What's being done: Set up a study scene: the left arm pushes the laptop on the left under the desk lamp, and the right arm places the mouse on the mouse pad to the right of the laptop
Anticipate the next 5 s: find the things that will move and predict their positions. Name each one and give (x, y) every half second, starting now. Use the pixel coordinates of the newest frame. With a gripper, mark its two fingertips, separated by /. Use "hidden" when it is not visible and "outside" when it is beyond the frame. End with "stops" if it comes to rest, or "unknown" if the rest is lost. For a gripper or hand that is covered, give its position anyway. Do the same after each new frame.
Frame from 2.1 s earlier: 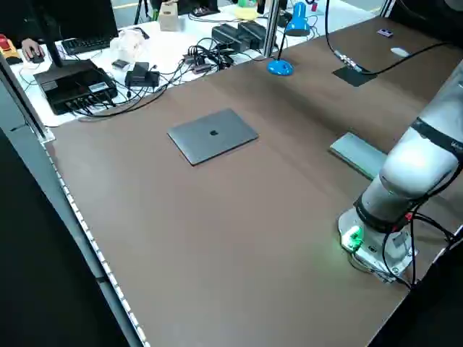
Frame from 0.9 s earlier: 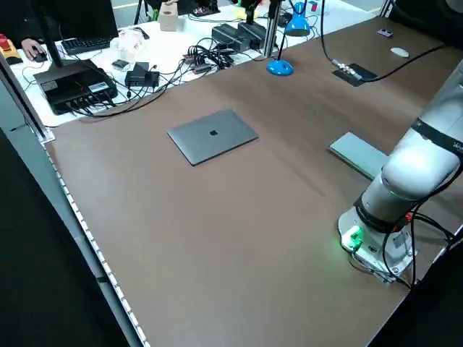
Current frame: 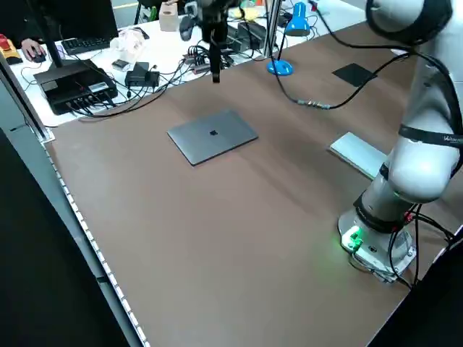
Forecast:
closed gray laptop: (213, 136) (213, 136) (213, 136) (213, 136) (213, 136) (213, 136) (213, 136) (225, 131) (238, 126) (253, 122) (268, 117)
white computer mouse: (399, 52) hidden hidden hidden hidden hidden hidden hidden hidden hidden (356, 68)
left gripper: (216, 82)/(215, 80) (203, 108)/(201, 105) (195, 126)/(193, 123) (189, 142)/(187, 138) (183, 158)/(180, 154) (184, 160)/(181, 157) (186, 161)/(183, 158) (199, 156)/(196, 152) (214, 151)/(211, 147) (231, 145)/(228, 142) (248, 140)/(245, 137)
right gripper: outside outside outside outside (404, 51)/(419, 43) (399, 52)/(412, 46) (394, 54)/(404, 49) (384, 55)/(394, 50) (373, 58)/(384, 53) (360, 65)/(371, 60) (351, 69)/(363, 64)

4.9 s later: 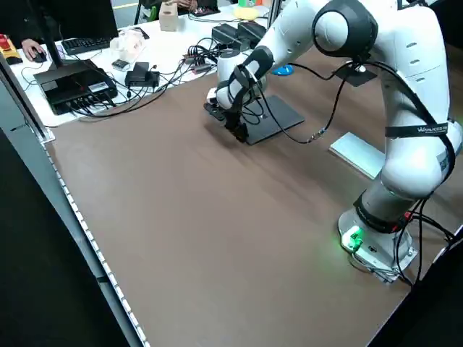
closed gray laptop: (264, 119) (277, 113) (293, 107) (308, 102) (314, 100) (320, 97) (324, 95) stops
left gripper: (244, 142)/(241, 139) (261, 134)/(258, 132) (281, 127)/(278, 124) (299, 121)/(296, 118) (305, 118)/(302, 115) (312, 116)/(309, 113) (316, 114)/(312, 111) (314, 113)/(311, 110) (302, 104)/(296, 99) (281, 89)/(270, 78) (264, 71)/(262, 58)

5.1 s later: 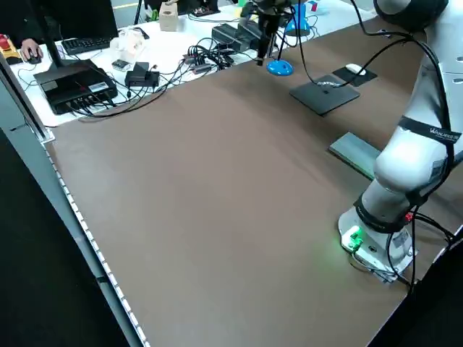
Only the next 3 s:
left gripper: (260, 66)/(260, 53) (250, 49)/(260, 39) (241, 33)/(260, 25) outside outside outside outside

